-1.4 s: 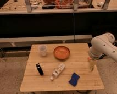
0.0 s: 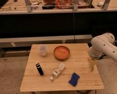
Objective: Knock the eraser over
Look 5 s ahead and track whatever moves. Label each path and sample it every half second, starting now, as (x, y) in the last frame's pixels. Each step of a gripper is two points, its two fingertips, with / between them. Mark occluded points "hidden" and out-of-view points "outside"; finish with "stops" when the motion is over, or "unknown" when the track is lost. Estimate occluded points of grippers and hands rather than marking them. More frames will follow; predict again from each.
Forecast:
robot's right gripper: (90, 67)/(87, 54) (86, 67)/(82, 54) (80, 68)/(76, 55) (74, 69)/(69, 56) (68, 70)/(62, 58) (65, 71)/(59, 59) (62, 71)/(55, 60) (60, 72)/(52, 61) (58, 72)/(50, 62) (56, 71)/(50, 63) (54, 70)/(50, 64)

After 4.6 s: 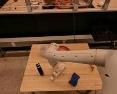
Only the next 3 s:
black eraser with white stripes: (40, 69) (40, 69) (40, 69) (40, 69) (40, 69) (38, 70) (35, 77)
robot's right gripper: (55, 71)/(50, 63) (53, 69)/(49, 64) (51, 67)/(50, 66) (48, 68)/(47, 67) (43, 68)/(42, 67) (39, 68)/(39, 67) (37, 67)/(36, 67)

